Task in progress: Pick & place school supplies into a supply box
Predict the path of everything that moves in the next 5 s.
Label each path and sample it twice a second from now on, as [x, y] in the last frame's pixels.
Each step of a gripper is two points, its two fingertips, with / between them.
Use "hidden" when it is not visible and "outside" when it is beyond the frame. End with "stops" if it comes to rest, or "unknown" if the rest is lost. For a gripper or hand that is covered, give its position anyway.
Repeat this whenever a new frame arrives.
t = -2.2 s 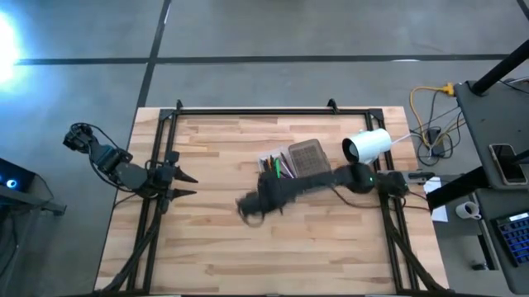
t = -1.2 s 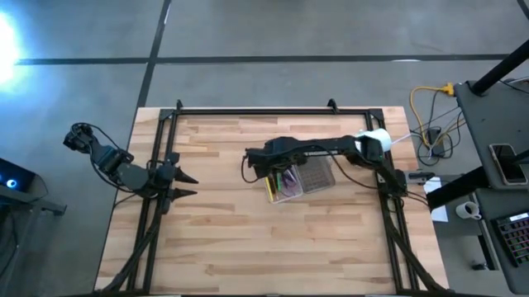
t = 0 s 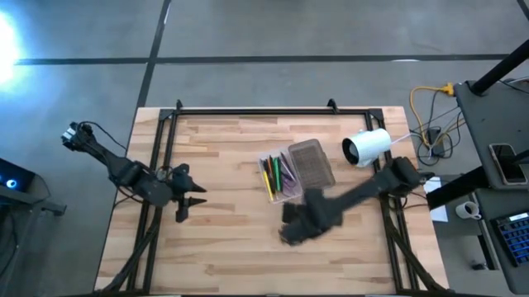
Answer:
translucent plastic supply box with hinged lid: [296, 171] [296, 171] [296, 171] [296, 171] [296, 171] [293, 170] [286, 169] [278, 168] [270, 166] [267, 168] [265, 168]
robot's left gripper: [206, 192]/[206, 200] [214, 204]/[213, 212] [218, 191]/[216, 197] [222, 190]/[223, 195] [237, 178]/[240, 182] [242, 178]/[245, 182] [250, 175]/[253, 179] [245, 177]/[247, 181] [246, 176]/[249, 181] [249, 175]/[251, 179] [239, 169]/[242, 173]
robot's right gripper: [304, 210]/[311, 211] [306, 225]/[314, 226] [316, 201]/[321, 202] [335, 183]/[339, 185] [342, 177]/[345, 178] [339, 180]/[342, 181] [324, 177]/[327, 178] [311, 171]/[314, 171] [295, 166]/[298, 166] [282, 182]/[284, 182] [269, 175]/[271, 175]

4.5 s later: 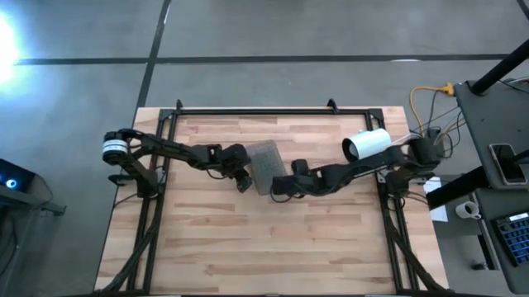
robot's left gripper: [249, 175]/[251, 179] [239, 169]/[242, 173] [244, 171]/[246, 175] [253, 168]/[256, 172] [242, 168]/[245, 172] [228, 152]/[228, 156] [218, 165]/[216, 169] [218, 160]/[216, 165] [219, 159]/[217, 164] [207, 165]/[204, 171] [213, 184]/[212, 189]
robot's right gripper: [282, 182]/[284, 182] [269, 175]/[271, 175] [267, 177]/[270, 177] [269, 179]/[271, 179] [266, 169]/[268, 169] [265, 147]/[267, 146] [285, 180]/[286, 179] [292, 164]/[292, 163] [328, 168]/[328, 166] [335, 170]/[334, 168] [334, 171]/[334, 169]

